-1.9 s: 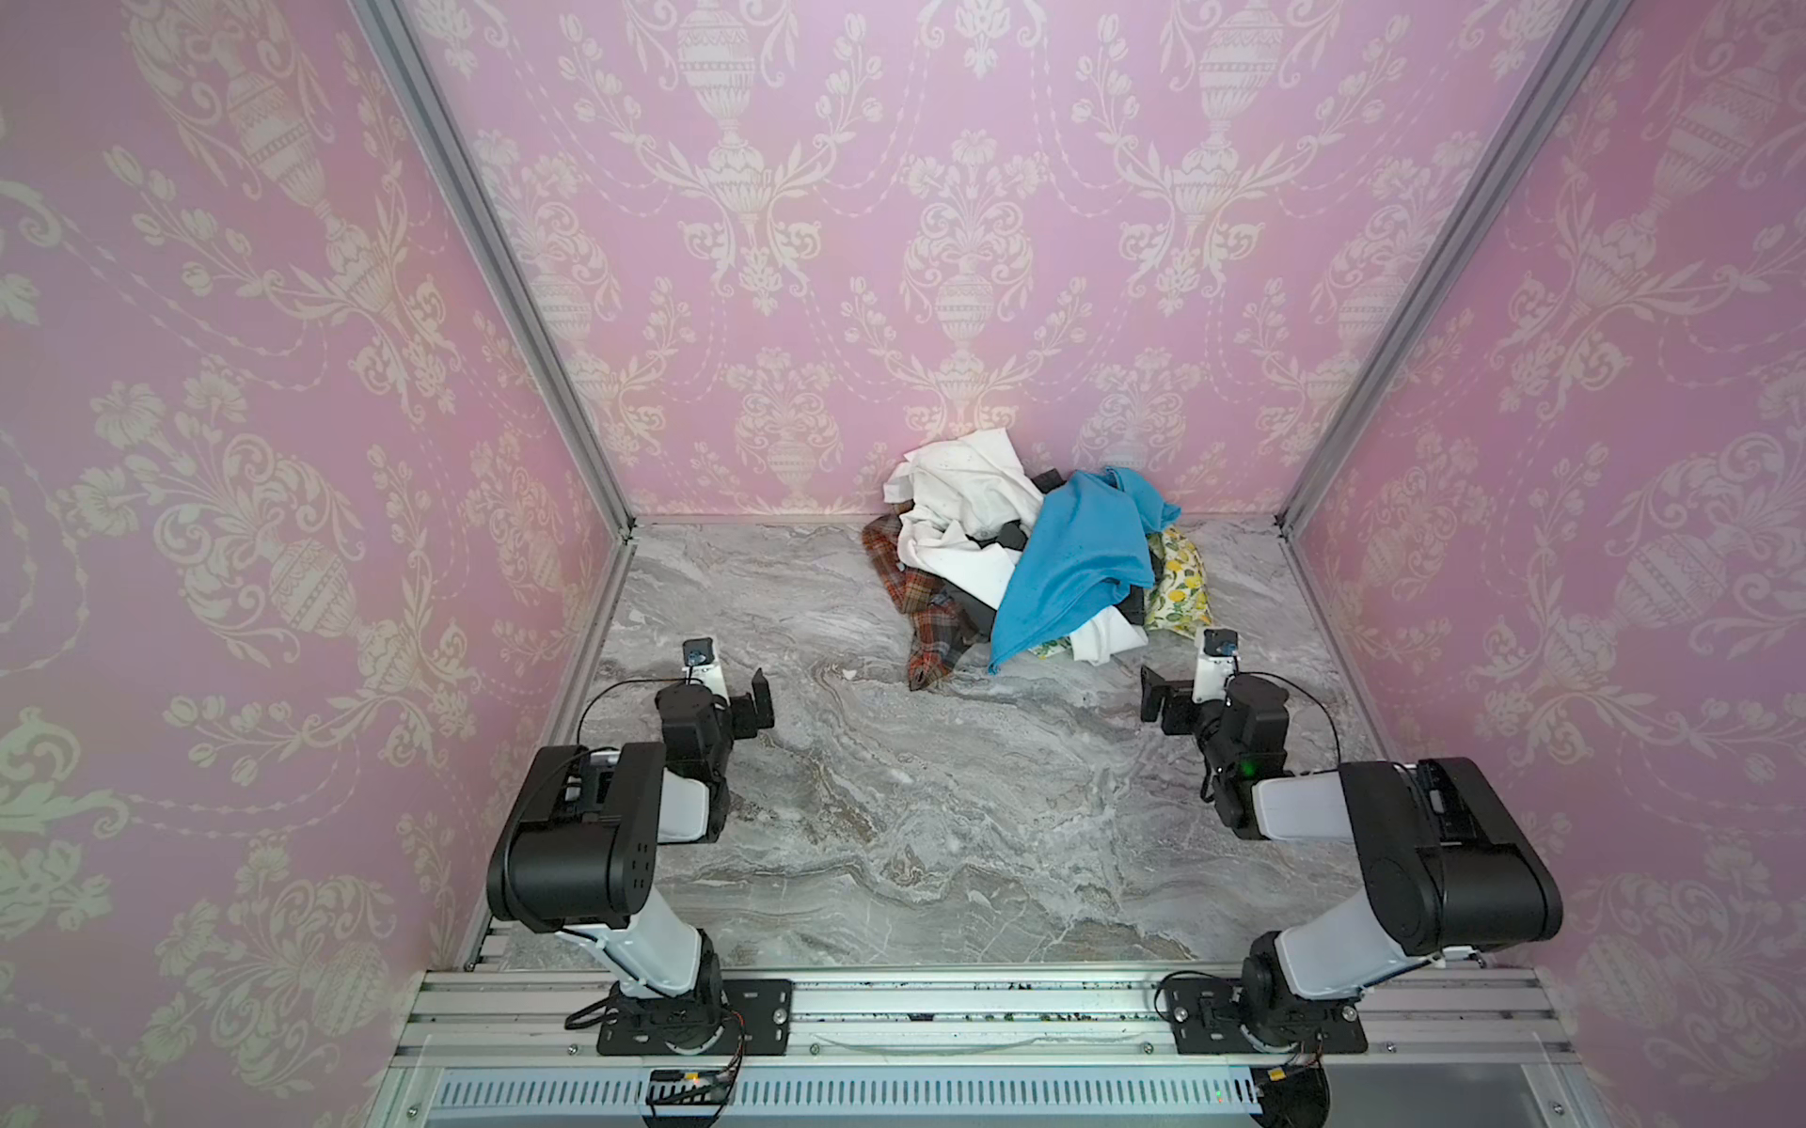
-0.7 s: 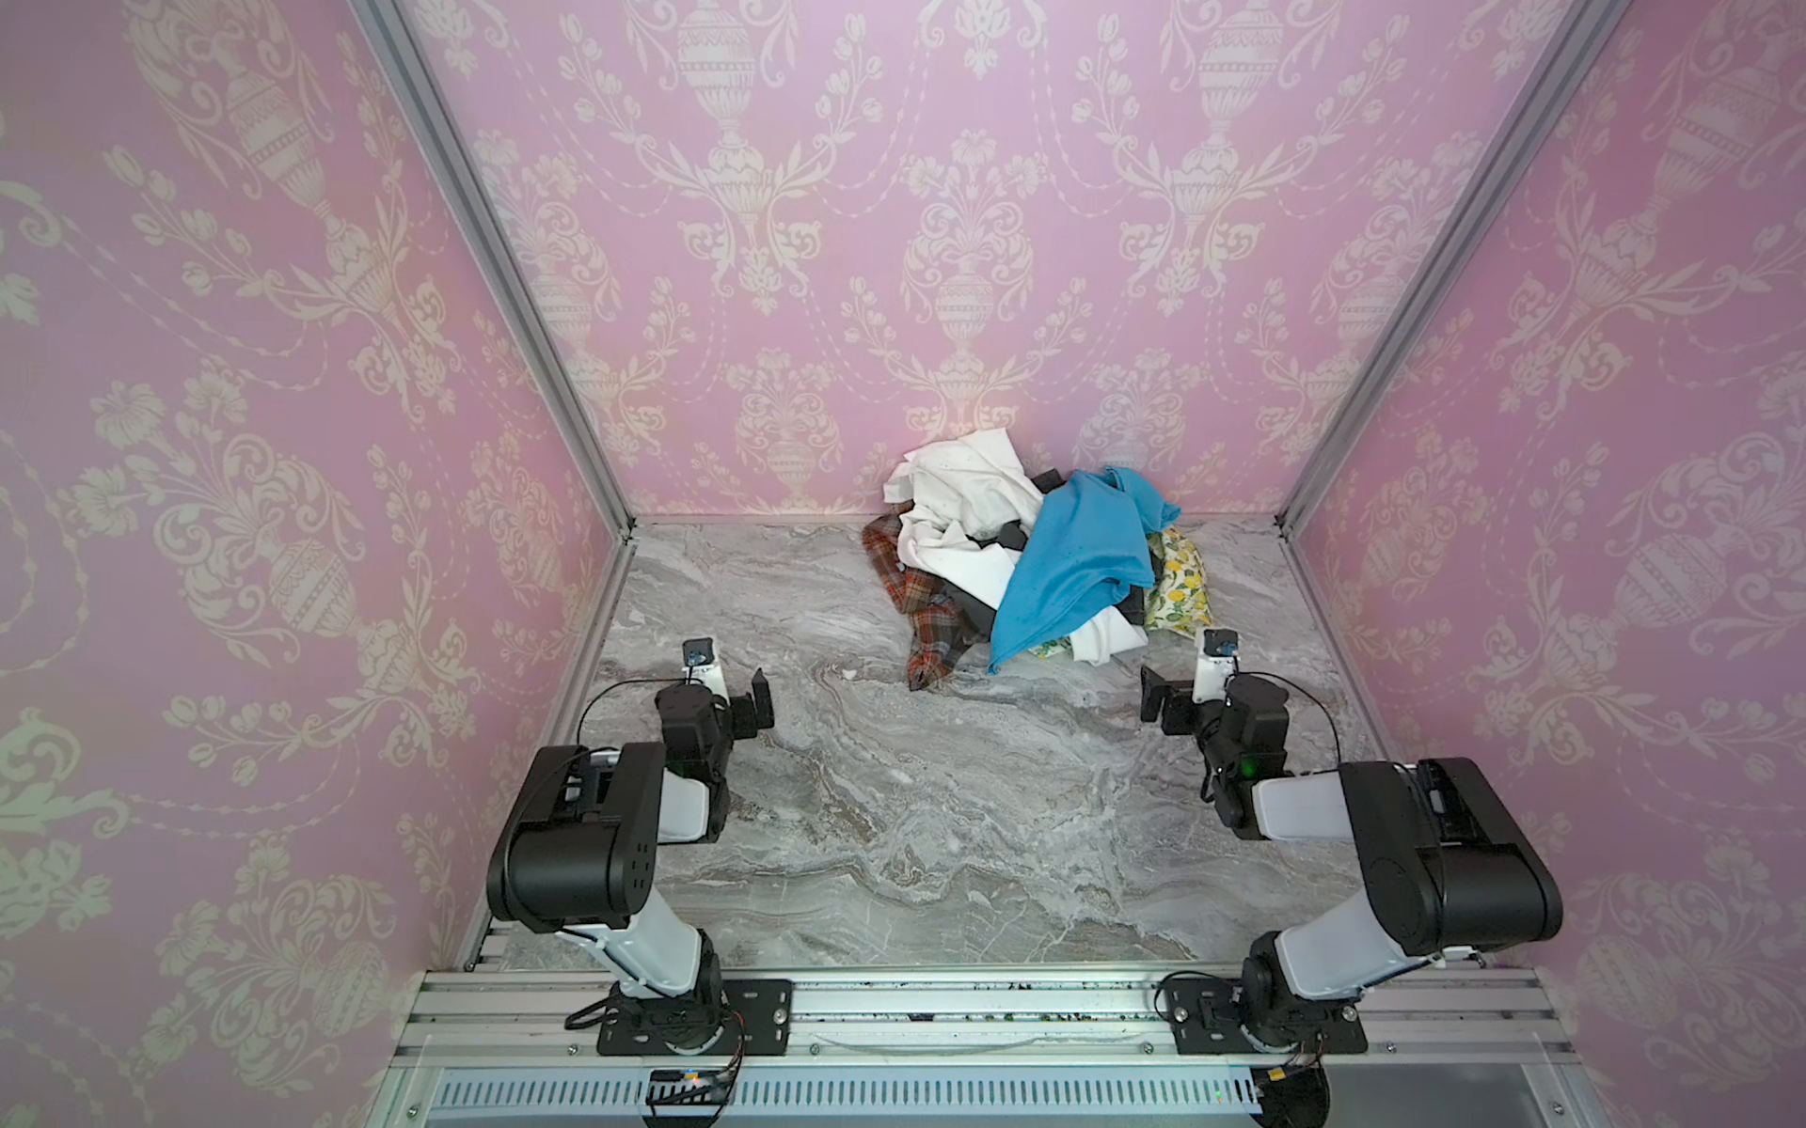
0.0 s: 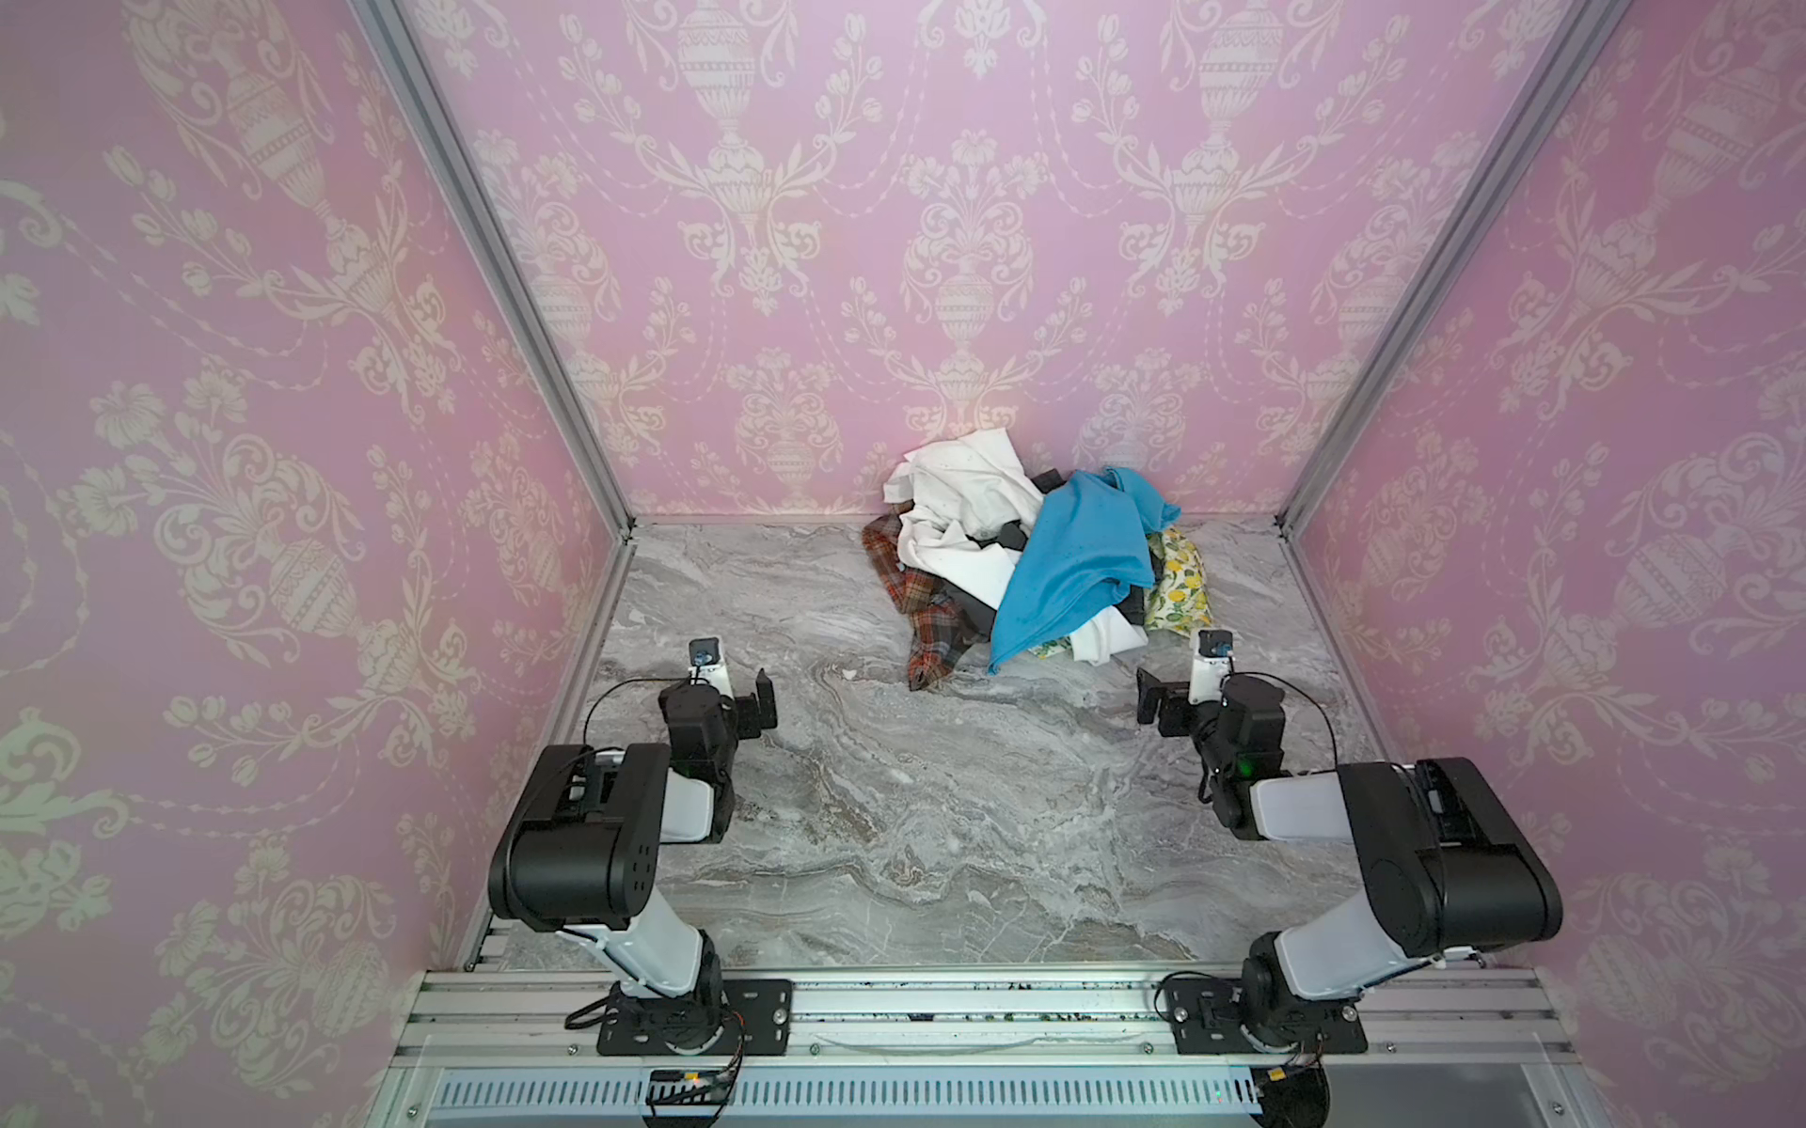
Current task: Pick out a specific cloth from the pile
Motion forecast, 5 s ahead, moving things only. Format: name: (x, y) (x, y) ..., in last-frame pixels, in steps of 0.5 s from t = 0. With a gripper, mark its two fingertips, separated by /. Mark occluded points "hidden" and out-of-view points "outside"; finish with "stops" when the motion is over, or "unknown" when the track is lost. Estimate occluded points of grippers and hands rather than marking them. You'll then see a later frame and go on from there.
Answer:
yellow floral cloth: (1123, 592) (1123, 592) (1123, 592) (1123, 592) (1123, 592) (1123, 592) (1123, 592) (1123, 592) (1121, 592) (1104, 596) (1069, 609)
robot's left gripper: (694, 681)/(763, 675) (695, 678)/(763, 673) (699, 622)/(772, 620) (776, 604)/(843, 605) (870, 624)/(914, 625) (905, 635)/(941, 634) (930, 622)/(964, 623) (953, 604)/(978, 604) (976, 602)/(979, 602) (978, 595)/(980, 594) (1002, 504)/(1005, 503)
robot's right gripper: (1139, 672)/(1205, 669) (1133, 667)/(1201, 661) (1122, 665)/(1192, 654) (1156, 601)/(1234, 602) (1158, 607)/(1227, 619) (1137, 620)/(1198, 634) (1131, 621)/(1189, 635) (1130, 621)/(1189, 635) (1130, 621)/(1189, 635) (1134, 620)/(1193, 635) (1135, 600)/(1194, 614)

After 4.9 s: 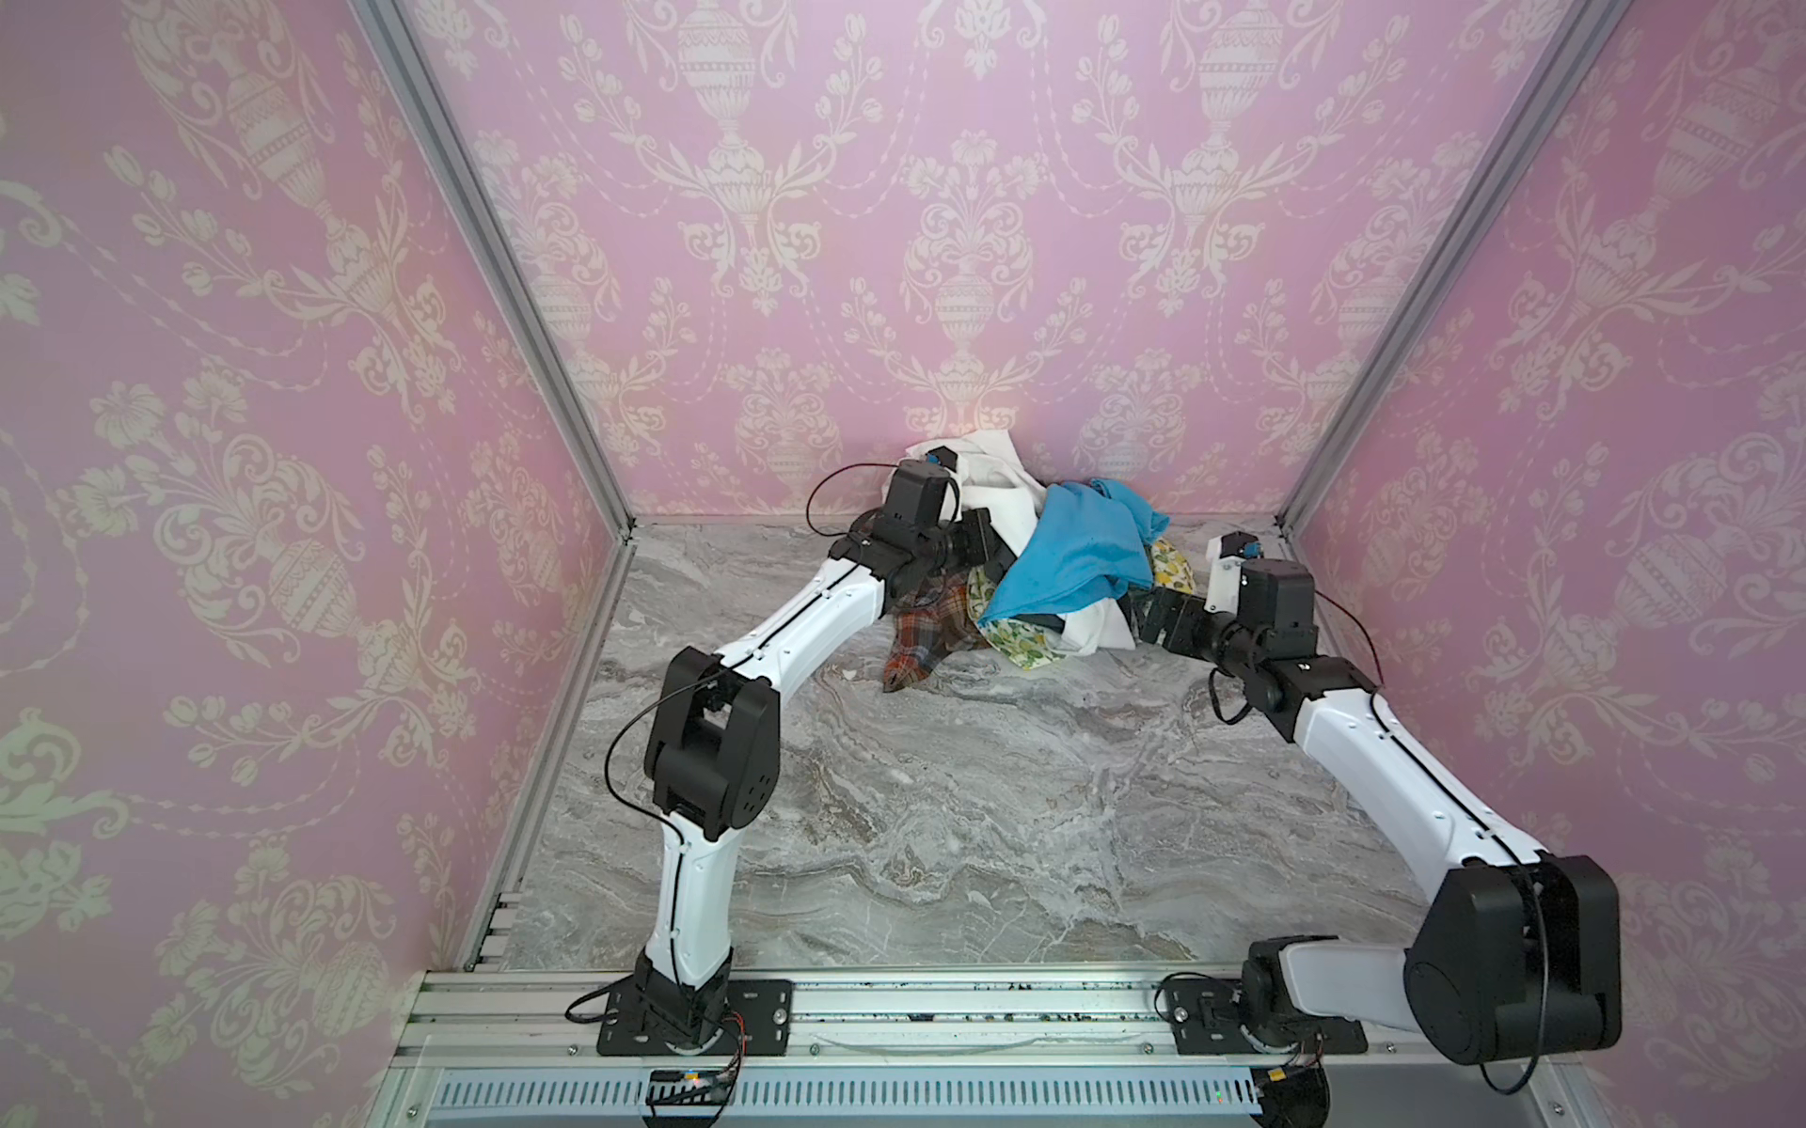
dark grey cloth: (1016, 564) (1012, 530) (1016, 521) (1006, 549) (967, 638) (961, 654) (968, 637) (988, 615) (1002, 589) stops
white cloth: (1010, 525) (1014, 522) (1017, 526) (1021, 567) (1018, 611) (1014, 608) (1010, 606) stops
blue cloth: (1081, 547) (1076, 531) (1089, 546) (1133, 622) stops
red plaid cloth: (920, 609) (894, 602) (887, 600) stops
yellow floral cloth: (1084, 601) (1042, 624) (1035, 626) (1018, 627) (1016, 632) (1016, 632) (1016, 632) (1007, 632) stops
robot's left gripper: (995, 534)/(998, 533) (1022, 443)/(1025, 442) (1029, 433)/(1031, 433) (1010, 468)/(1012, 468) (990, 613)/(992, 613) (953, 649)/(956, 650) (962, 596)/(965, 597) (984, 532)/(986, 533) (995, 485)/(998, 485) (1000, 489)/(1002, 489) (985, 490)/(988, 489)
robot's right gripper: (1136, 601)/(1195, 616) (1135, 584)/(1194, 599) (1125, 542)/(1179, 552) (1124, 531)/(1175, 539) (1126, 560)/(1179, 570) (1112, 576)/(1165, 584) (1027, 633)/(1072, 615) (1041, 627)/(1082, 608) (998, 672)/(1048, 651) (983, 617)/(1025, 615) (1020, 581)/(1022, 581)

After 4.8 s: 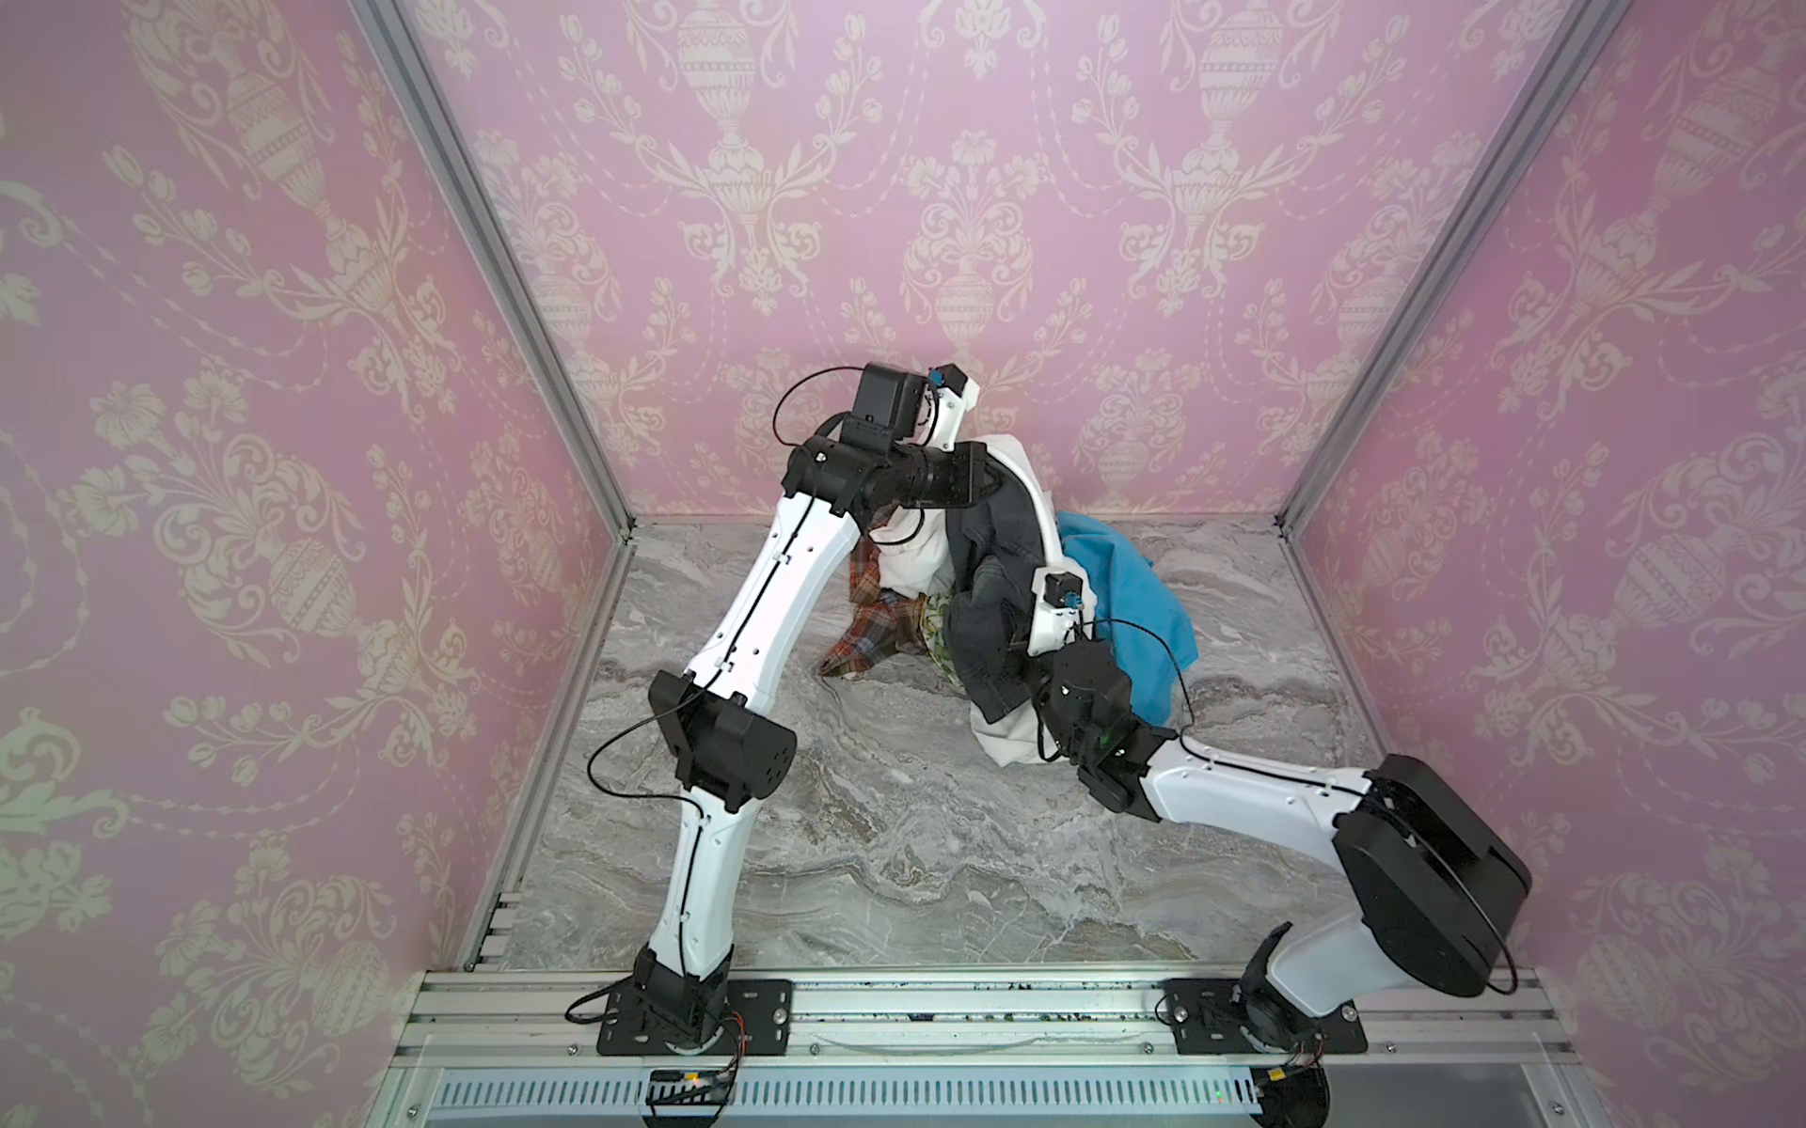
dark grey cloth: (996, 584) (1024, 570) (1055, 446) (1067, 430) (1078, 415) (1085, 425) (1053, 496) (1028, 524) (997, 512) (918, 511) (774, 585)
white cloth: (1002, 587) (996, 620) (1013, 629) (1017, 629) (1021, 629) (1021, 629) (1019, 634) (1005, 637) (1004, 639) (1007, 635) (1005, 623)
robot's left gripper: (996, 480)/(998, 480) (982, 516)/(1004, 513) (965, 527)/(1009, 526) (955, 500)/(1007, 514) (1010, 482)/(1055, 496) (1033, 480)/(1036, 480) (1029, 462)/(1032, 462) (1042, 392)/(1045, 392) (1029, 355)/(1032, 356) (893, 362)/(896, 362) (735, 459)/(740, 458)
robot's right gripper: (1004, 602)/(1006, 602) (1057, 495)/(1059, 495) (1081, 333)/(1082, 334) (1116, 255)/(1117, 256) (1112, 272)/(1113, 273) (1140, 307)/(1141, 307) (1119, 407)/(1121, 408) (1078, 502)/(1084, 505) (1044, 507)/(1045, 507) (934, 488)/(935, 488) (781, 578)/(783, 577)

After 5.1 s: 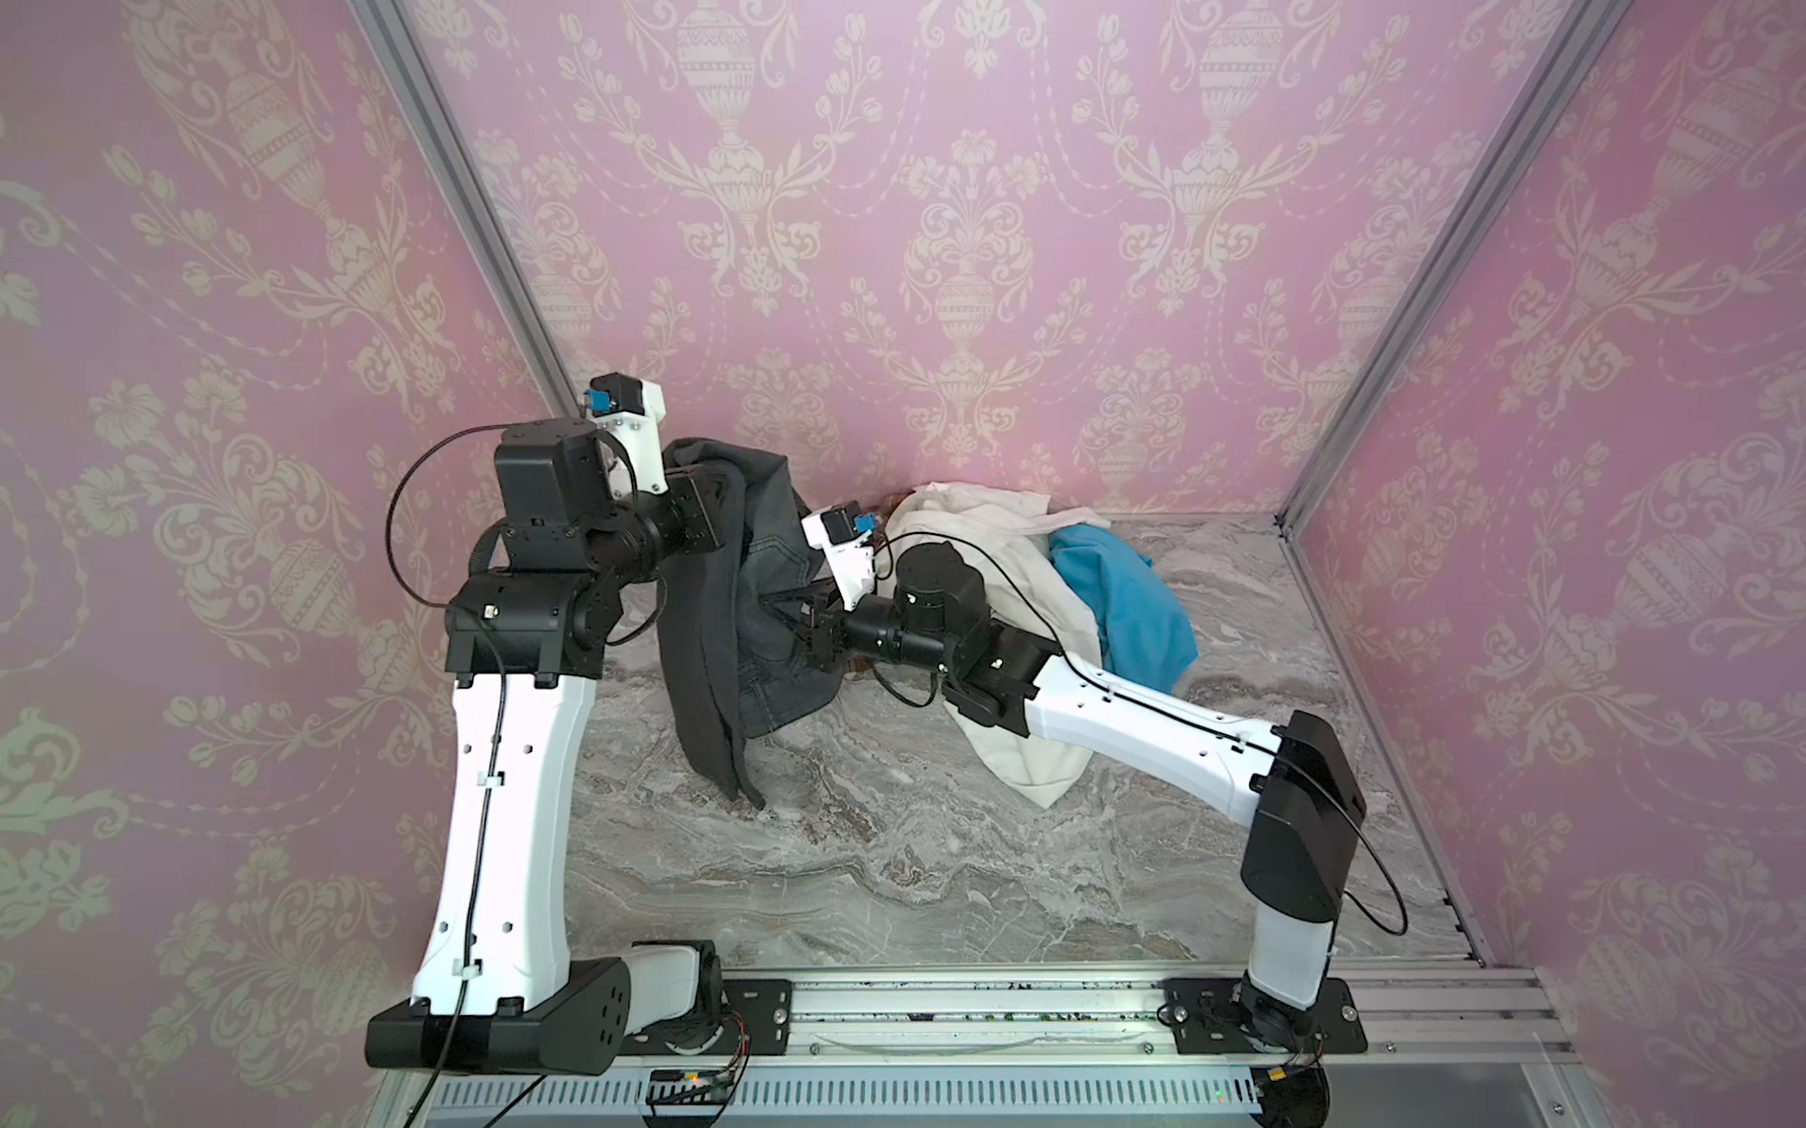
dark grey cloth: (739, 606) (758, 610) (792, 653) (717, 764) (708, 777) (709, 782) (710, 783) (704, 775) (696, 760) stops
robot's left gripper: (724, 482)/(728, 481) (778, 475)/(782, 475) (740, 522)/(744, 521) (694, 638)/(697, 637) (698, 697)/(701, 694) (700, 738)/(703, 736) (697, 746)/(699, 743) (679, 722)/(682, 720) (649, 721)/(674, 702) (633, 726)/(693, 679) (708, 725)/(772, 690)
robot's right gripper: (762, 600)/(764, 598) (775, 600)/(777, 599) (758, 636)/(760, 635) (701, 751)/(703, 750) (696, 772)/(697, 770) (740, 774)/(763, 753) (803, 663)/(835, 640) (853, 673)/(887, 650) (877, 665)/(918, 635) (898, 658)/(942, 628) (957, 645)/(1008, 622)

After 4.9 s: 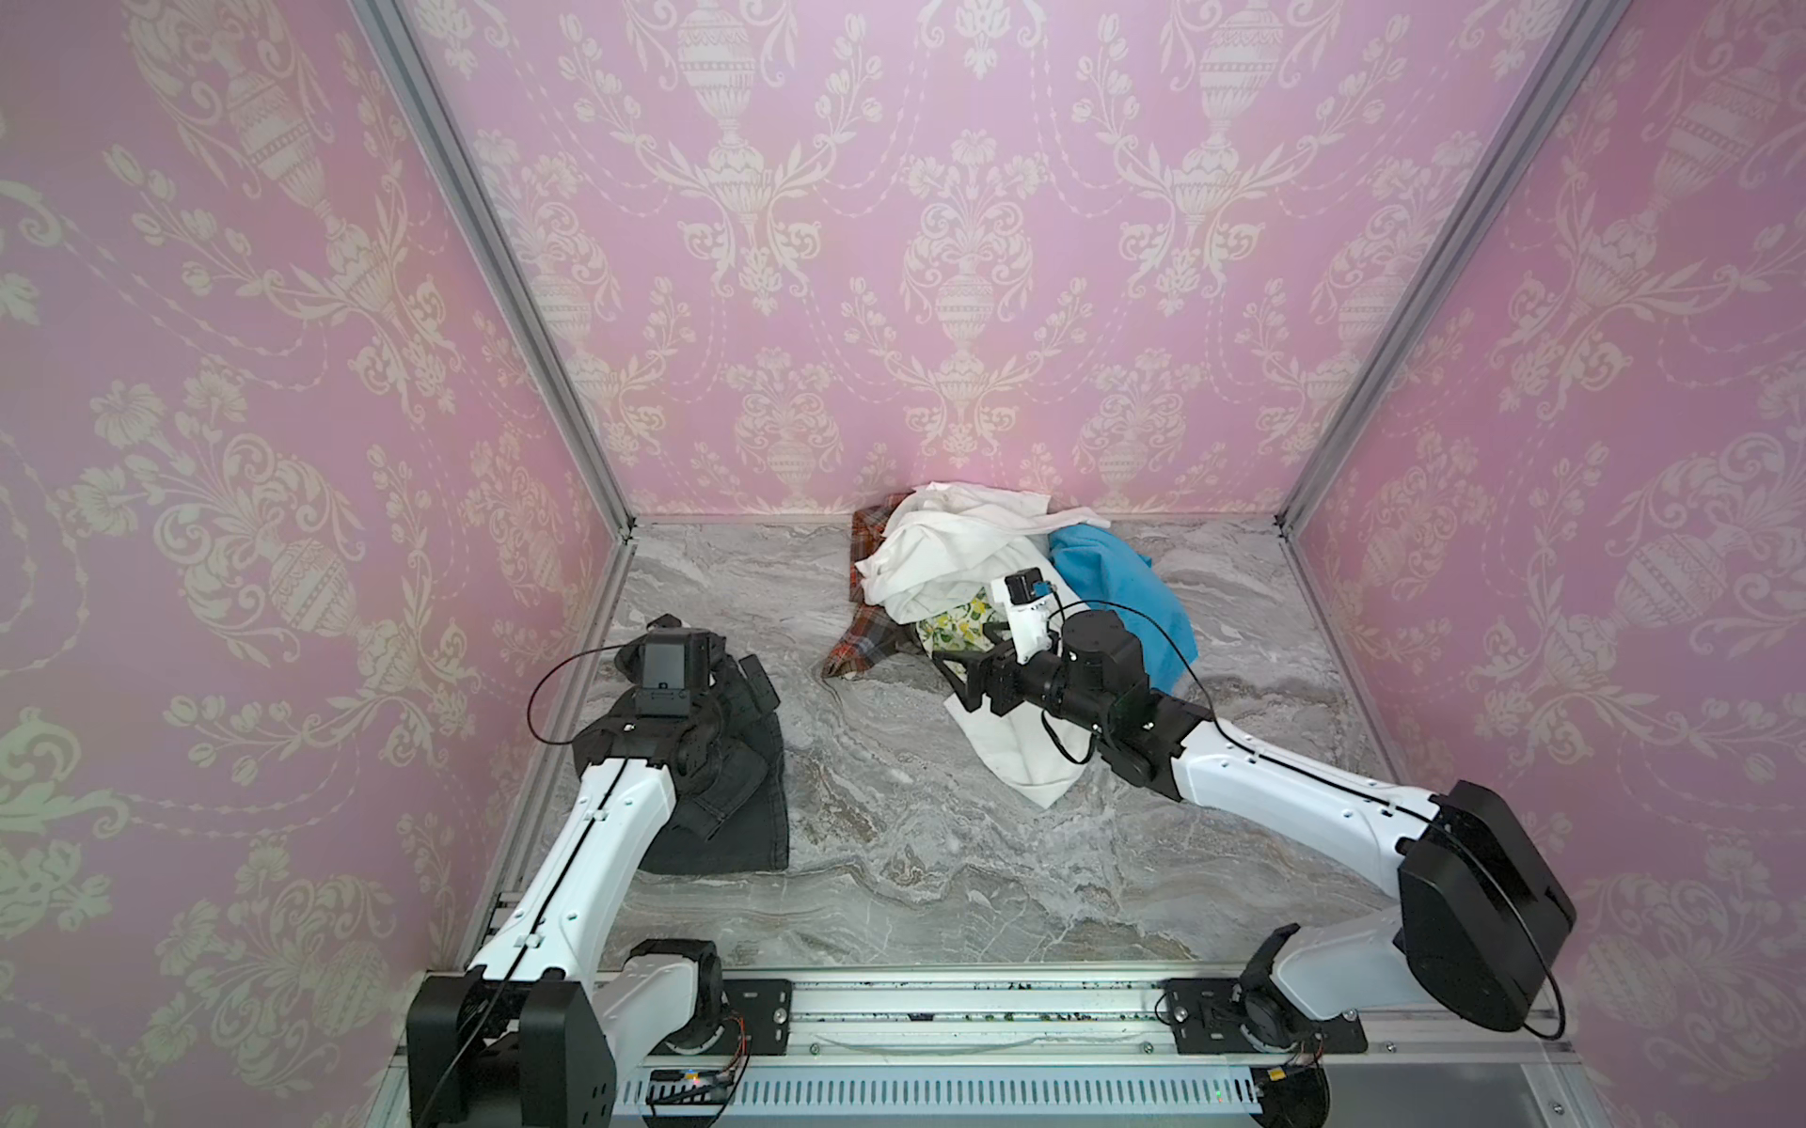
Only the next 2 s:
robot's left gripper: (698, 716)/(765, 680) (710, 767)/(771, 726) (703, 693)/(770, 669) (697, 691)/(766, 685) (688, 681)/(758, 672)
robot's right gripper: (935, 655)/(983, 630) (1056, 609)/(1121, 599) (1161, 678)/(1236, 684) (1145, 680)/(1214, 681) (1145, 673)/(1213, 673)

